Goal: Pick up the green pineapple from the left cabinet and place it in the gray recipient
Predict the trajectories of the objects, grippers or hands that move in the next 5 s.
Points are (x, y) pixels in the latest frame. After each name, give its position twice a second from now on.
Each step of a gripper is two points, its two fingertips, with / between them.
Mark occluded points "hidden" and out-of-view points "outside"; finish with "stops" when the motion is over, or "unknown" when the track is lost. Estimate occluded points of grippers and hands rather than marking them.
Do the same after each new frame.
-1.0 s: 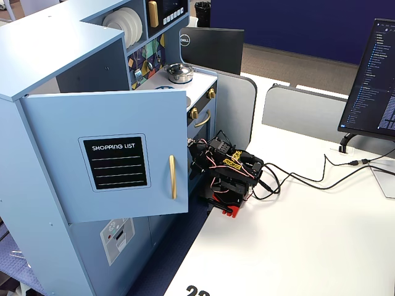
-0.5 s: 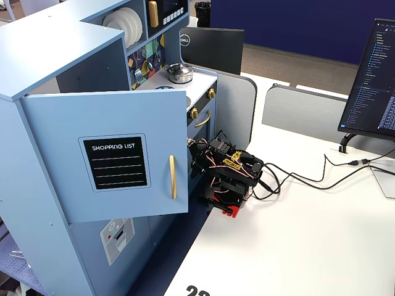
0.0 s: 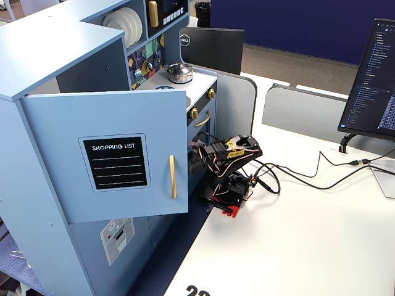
black robot gripper: (160, 168)/(162, 173) (146, 153)/(151, 166) (130, 146)/(135, 160) (118, 147)/(122, 160) (121, 154)/(123, 161) (153, 128)/(154, 136) (147, 109)/(145, 115) (141, 89)/(137, 94) (145, 86)/(139, 102) (155, 123)/(152, 133) (165, 159)/(164, 163)

